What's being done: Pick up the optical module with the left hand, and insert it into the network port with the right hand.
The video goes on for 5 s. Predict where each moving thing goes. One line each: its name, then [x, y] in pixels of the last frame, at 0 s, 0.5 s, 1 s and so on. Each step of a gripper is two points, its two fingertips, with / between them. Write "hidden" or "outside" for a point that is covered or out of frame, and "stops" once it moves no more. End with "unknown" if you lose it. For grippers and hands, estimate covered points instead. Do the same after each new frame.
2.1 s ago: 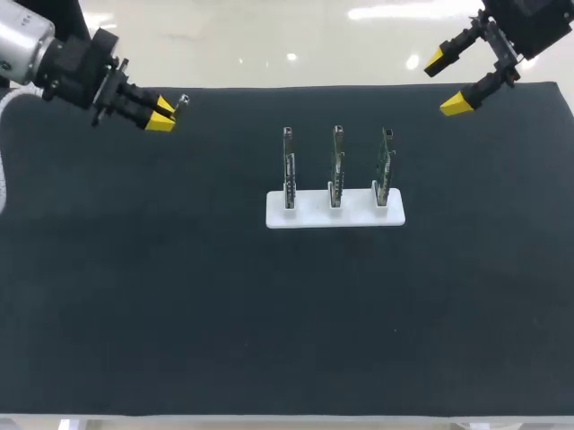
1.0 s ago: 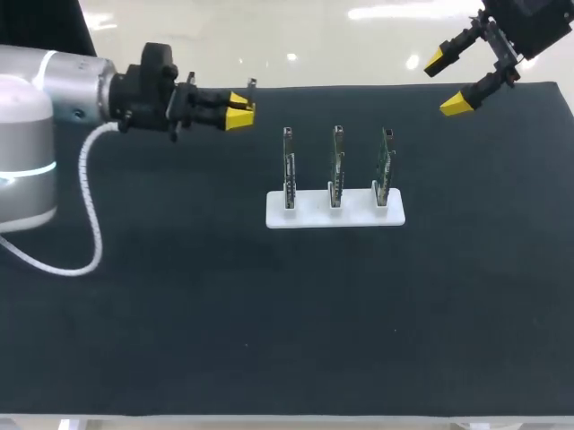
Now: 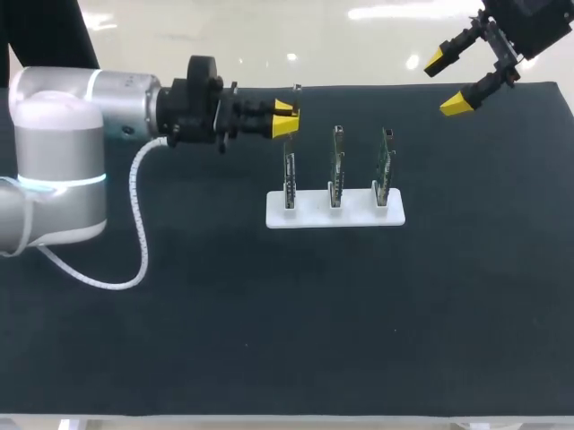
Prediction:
small metal optical module: [296, 104] [298, 93] stops
robot's left gripper: [298, 111]/[297, 127] [300, 101]/[300, 117] stops
robot's right gripper: [443, 110]/[428, 74] [443, 110]/[428, 74] [443, 110]/[429, 74] [425, 86]/[407, 49] [358, 78]/[351, 43] [321, 83]/[320, 48] [304, 97]/[307, 60] [295, 99]/[298, 61] [295, 93]/[297, 69] [290, 91]/[292, 77] [291, 88]/[291, 81]

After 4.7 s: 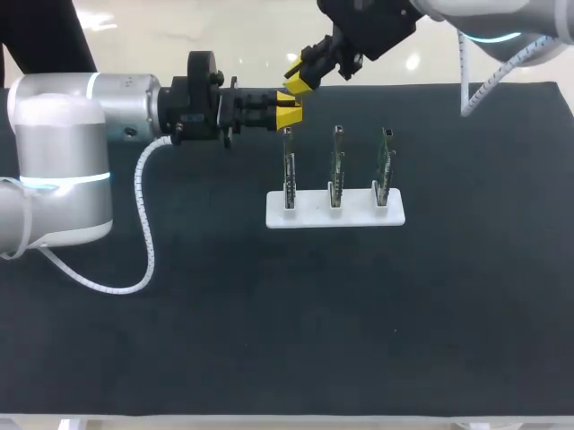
small metal optical module: [299, 93] [298, 92] [300, 91] [301, 92] [305, 94] [319, 94] [346, 96] [373, 103] [386, 111] [394, 114] [396, 116]
robot's left gripper: [301, 101]/[301, 117] [301, 93]/[301, 125] [274, 95]/[274, 132] [221, 91]/[213, 127] [205, 85]/[196, 119] stops
robot's right gripper: [290, 88]/[291, 82] [291, 87]/[291, 81] [292, 86]/[293, 79] [294, 87]/[295, 81] [295, 87]/[295, 81] [297, 85]/[297, 79] [345, 92]/[344, 86] [366, 102]/[365, 95] [381, 108]/[379, 102] [388, 112]/[386, 105] [389, 111]/[387, 105]

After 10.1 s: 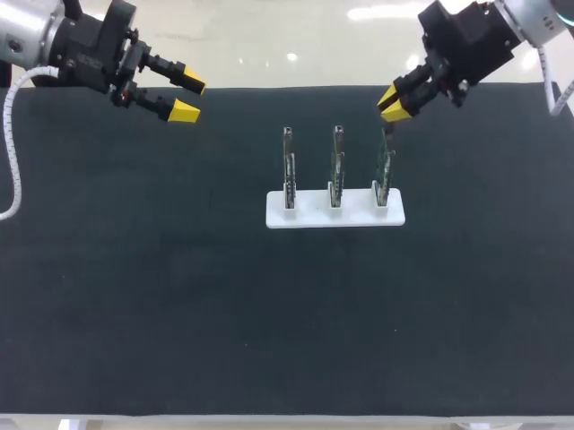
small metal optical module: [391, 120] [388, 131] [388, 133] [388, 133] [388, 136] [387, 141] stops
robot's right gripper: [386, 116]/[384, 110] [387, 125]/[381, 105] [390, 117]/[386, 105] [387, 112]/[387, 111] [386, 119]/[386, 119] [384, 127]/[384, 126] [387, 121]/[387, 121] [388, 125]/[388, 125] [387, 127]/[387, 126] [386, 129]/[386, 128] [390, 121]/[390, 120]

